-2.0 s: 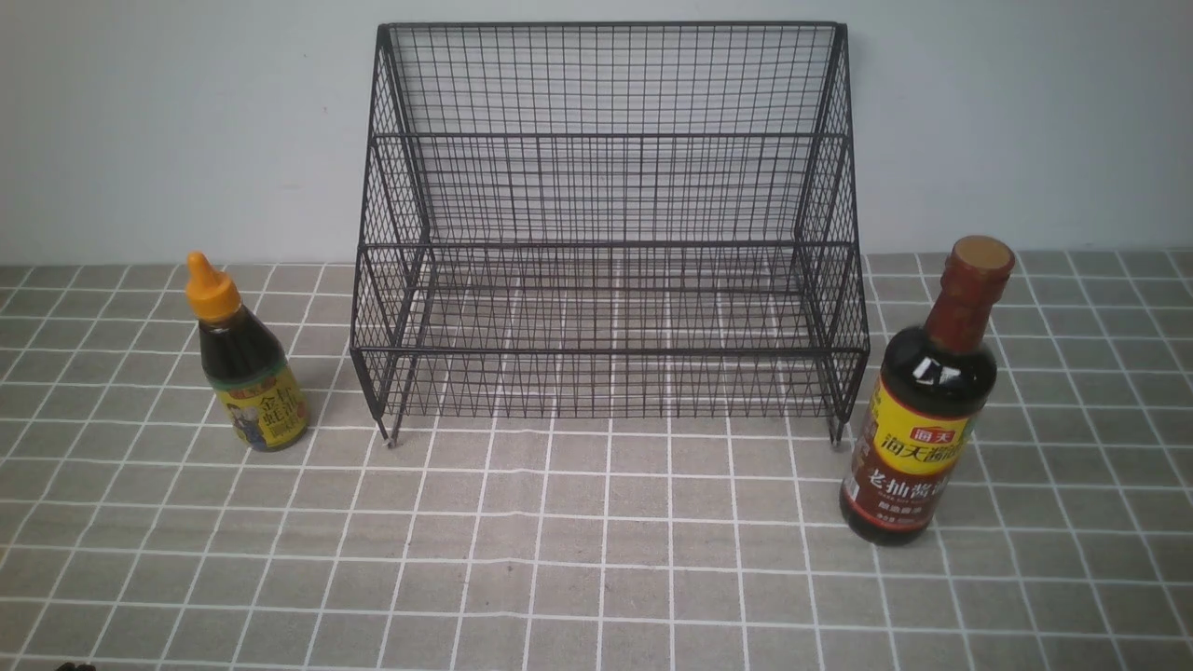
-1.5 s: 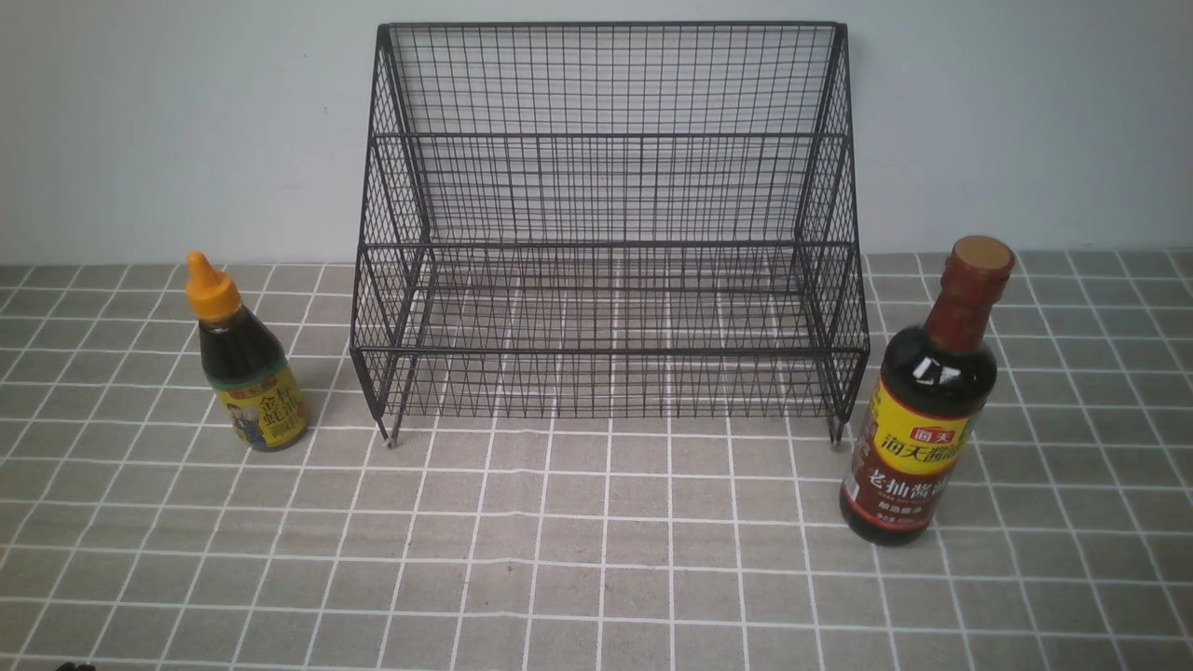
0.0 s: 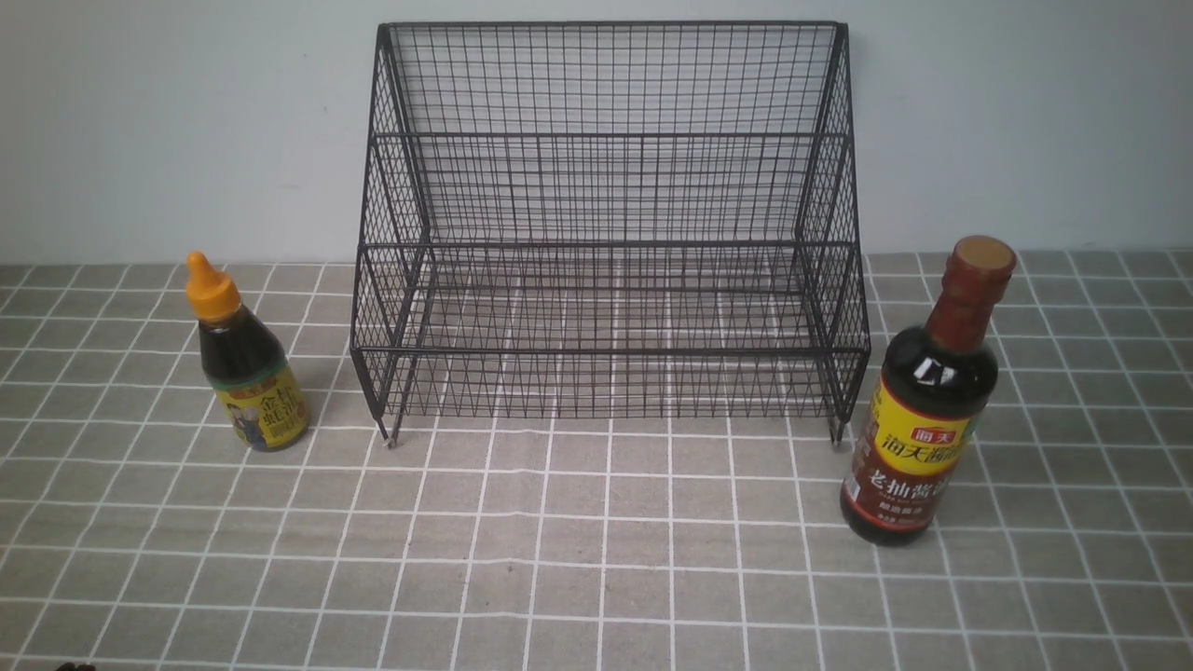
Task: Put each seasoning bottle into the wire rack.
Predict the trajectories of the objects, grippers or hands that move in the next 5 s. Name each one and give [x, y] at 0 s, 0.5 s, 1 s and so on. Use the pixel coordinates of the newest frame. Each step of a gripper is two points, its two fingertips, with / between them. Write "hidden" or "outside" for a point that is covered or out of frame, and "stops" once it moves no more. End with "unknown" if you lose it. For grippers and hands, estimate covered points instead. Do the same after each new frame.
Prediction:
tall dark soy sauce bottle: [925, 403] [925, 403] [925, 403] [925, 403] [930, 356] [948, 145] [839, 80] [749, 106] [739, 167] [731, 184] [723, 201]
robot's right gripper: outside [1036, 300]/[1125, 277] [989, 293]/[1072, 265] [930, 325]/[1001, 292] [929, 304]/[965, 283] outside outside outside [717, 125]/[741, 102] [719, 139]/[749, 113] [762, 93]/[799, 64]

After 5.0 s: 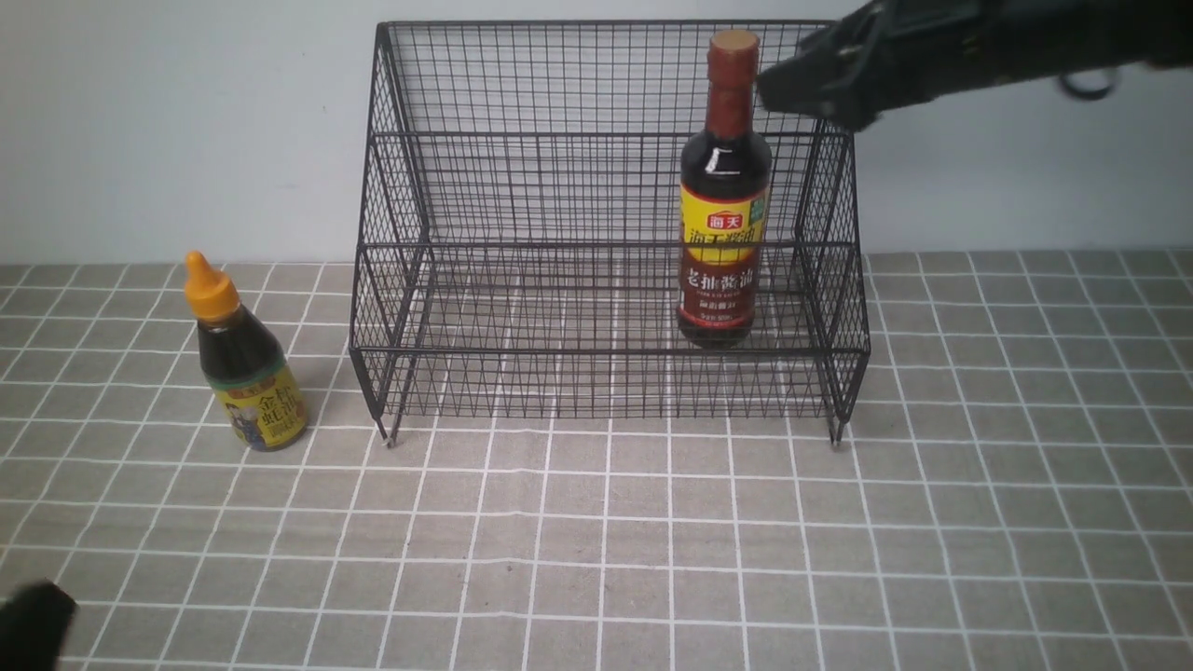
small sauce bottle with orange cap: [248, 362] [248, 362] [248, 362] [248, 362] [245, 362] [241, 363] [291, 257] [361, 184] [431, 264] [436, 280] [440, 296]
robot's left gripper: outside [47, 561]/[47, 561] [140, 393]/[140, 393] [117, 229]/[175, 230] [152, 233]/[250, 242] [210, 287]/[257, 291] [88, 116]/[153, 122] [315, 67]/[375, 77] [400, 190]/[449, 200] [397, 206]/[465, 221] [190, 132]/[220, 139]
robot's right gripper: [762, 93]/[799, 64] outside outside outside outside outside outside outside outside [1191, 332]/[1191, 332] outside

